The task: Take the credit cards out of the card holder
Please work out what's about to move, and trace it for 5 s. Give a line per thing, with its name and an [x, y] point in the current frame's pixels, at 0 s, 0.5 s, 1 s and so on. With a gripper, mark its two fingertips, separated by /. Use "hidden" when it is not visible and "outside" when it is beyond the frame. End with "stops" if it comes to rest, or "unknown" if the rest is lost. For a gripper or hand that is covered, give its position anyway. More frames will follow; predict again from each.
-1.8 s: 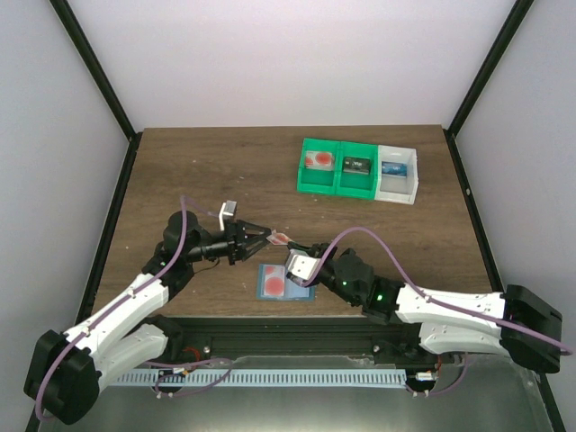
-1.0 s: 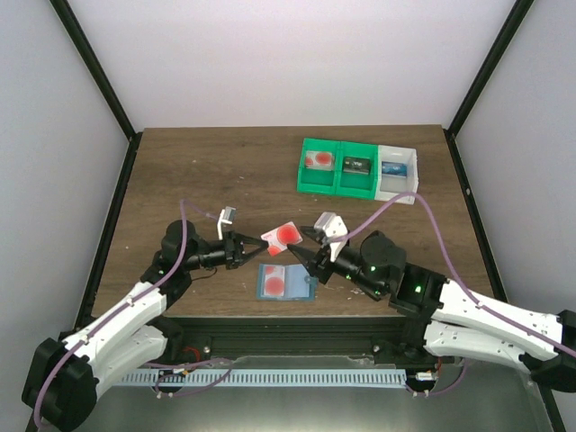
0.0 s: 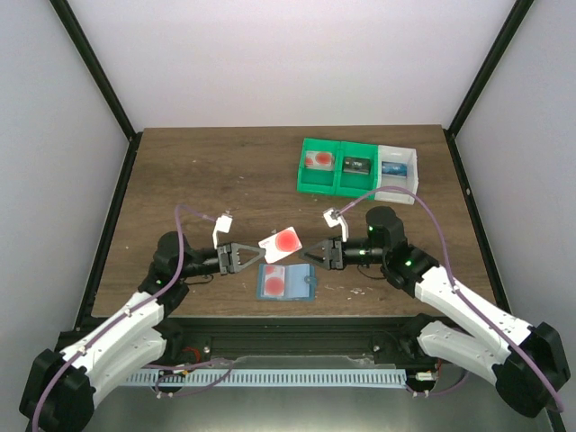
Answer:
red and white credit card: [280, 245] [281, 247] [293, 227] [323, 176] [327, 157] [322, 157] [320, 156] [320, 154] [321, 156] stops
robot's left gripper: [265, 252]/[265, 252] [266, 257]/[266, 257] [258, 232]/[268, 234] [244, 225]/[265, 229] [240, 228]/[262, 235] [240, 230]/[262, 237] [241, 230]/[263, 238] [241, 231]/[263, 239] [241, 231]/[263, 239] [241, 236]/[264, 241] [258, 256]/[273, 255]
robot's right gripper: [299, 254]/[303, 252] [298, 251]/[298, 251] [307, 234]/[307, 234] [340, 177]/[340, 177] [334, 161]/[334, 161] [329, 161]/[329, 161] [324, 159]/[324, 159] [324, 153]/[326, 155] [323, 143]/[331, 149] [325, 143]/[334, 150] [321, 186]/[332, 191]

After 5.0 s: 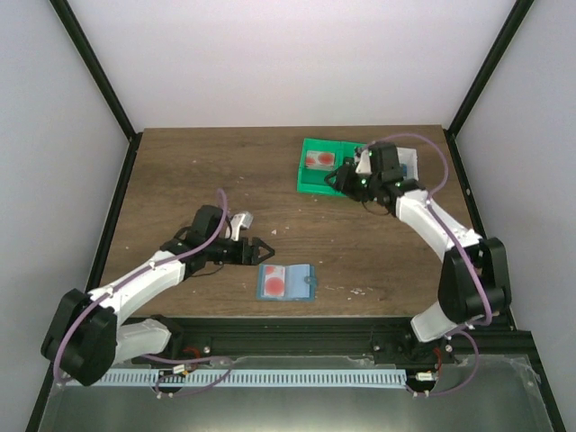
robot's left gripper: [257, 252]/[273, 252] [261, 273]/[272, 269] [260, 280]/[270, 276] [264, 278]/[272, 274] [263, 281]/[272, 275] [264, 282]/[273, 276] [265, 281]/[274, 273] [269, 279]/[277, 272] [272, 279]/[280, 272] [276, 275]/[283, 268] [277, 276]/[285, 269]
robot's right gripper: [325, 179]/[335, 185] [282, 253]/[291, 254] [281, 272]/[287, 273] [282, 276]/[288, 276] [282, 281]/[284, 282] [284, 282]/[284, 282] [284, 282]/[284, 282] [284, 282]/[284, 282] [284, 283]/[284, 283] [284, 284]/[286, 284] [292, 283]/[294, 283]

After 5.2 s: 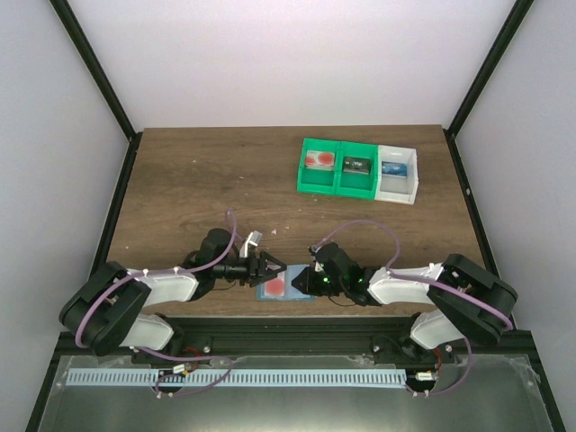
robot's left gripper: [278, 273]/[286, 267] [266, 273]/[277, 265] [265, 276]/[275, 268] [262, 278]/[274, 270] [261, 278]/[273, 270] [260, 277]/[273, 269] [261, 277]/[274, 269] [261, 278]/[273, 269] [263, 277]/[275, 269] [269, 281]/[281, 272] [274, 279]/[284, 270]
robot's right gripper: [292, 283]/[295, 284] [281, 278]/[285, 279] [282, 281]/[282, 281] stops

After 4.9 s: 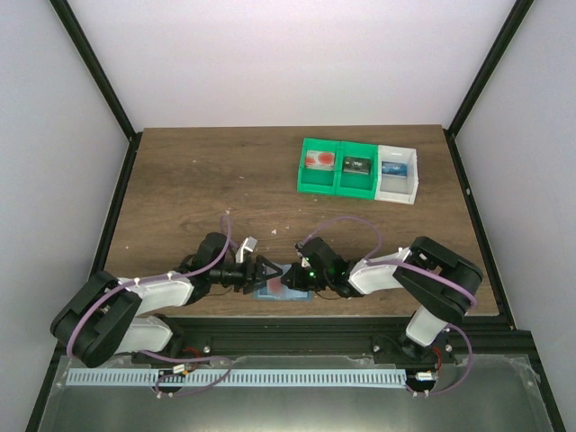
red and white credit card: [275, 279] [281, 279] hidden [292, 281] stops
robot's left gripper: [271, 281]/[282, 271] [278, 276]/[286, 267] [282, 279]/[290, 269] [287, 278]/[296, 269] [281, 277]/[290, 270] [275, 281]/[284, 276] [276, 281]/[284, 276] [276, 281]/[284, 277] [277, 281]/[284, 277] [280, 282]/[286, 279] [283, 281]/[283, 281]
robot's right gripper: [282, 281]/[282, 281] [283, 282]/[284, 283] [290, 281]/[293, 282] [307, 270]/[311, 271] [308, 273]/[313, 274] [292, 273]/[297, 273] [295, 279]/[300, 280] stops

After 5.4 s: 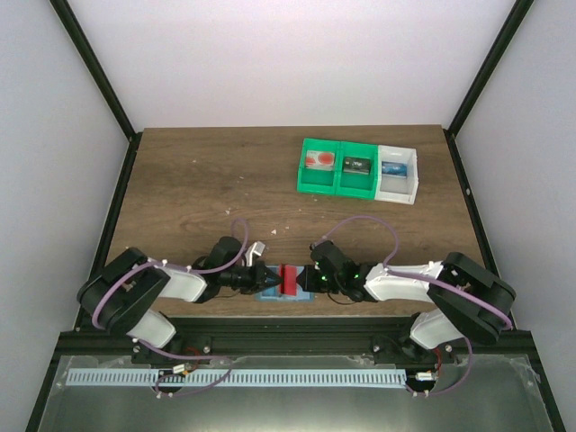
red and white credit card: [287, 280] [275, 260] [271, 253] [275, 257] [274, 262] [275, 261] [284, 246] [309, 202] [321, 174] [324, 161] [326, 155]
robot's left gripper: [282, 280]/[282, 280] [265, 265]/[265, 265] [263, 253]/[263, 253] [268, 259]/[268, 259] [267, 266]/[267, 266] [267, 266]/[268, 264] [262, 256]/[274, 242] [245, 231]/[265, 229] [230, 222]/[254, 230] stops
robot's right gripper: [297, 280]/[300, 280] [301, 277]/[305, 277] [293, 256]/[298, 248] [288, 280]/[290, 266] [278, 281]/[279, 271] [278, 274]/[278, 274] [285, 260]/[285, 260] [322, 204]/[322, 204] [329, 175]/[329, 175] [331, 160]/[331, 160] [333, 155]/[333, 156]

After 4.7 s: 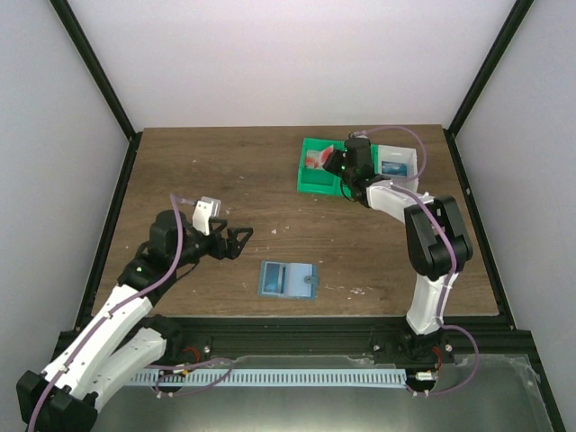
robot's left gripper: [227, 222]/[252, 231] [227, 222]/[252, 231] [228, 222]/[252, 231] [228, 222]/[253, 232] [228, 222]/[253, 232] [229, 223]/[254, 232] [245, 235]/[264, 239] [255, 247]/[268, 246] [260, 263]/[266, 261] [263, 271]/[263, 271] [267, 281]/[267, 281]
robot's right gripper: [331, 155]/[332, 155] [330, 150]/[330, 150] [327, 148]/[327, 148] [324, 146]/[325, 147] [321, 144]/[329, 149] [320, 130]/[335, 137] [326, 175]/[340, 182] [312, 237]/[323, 239] [290, 268]/[299, 268] [279, 272]/[285, 273] [280, 275]/[287, 276]

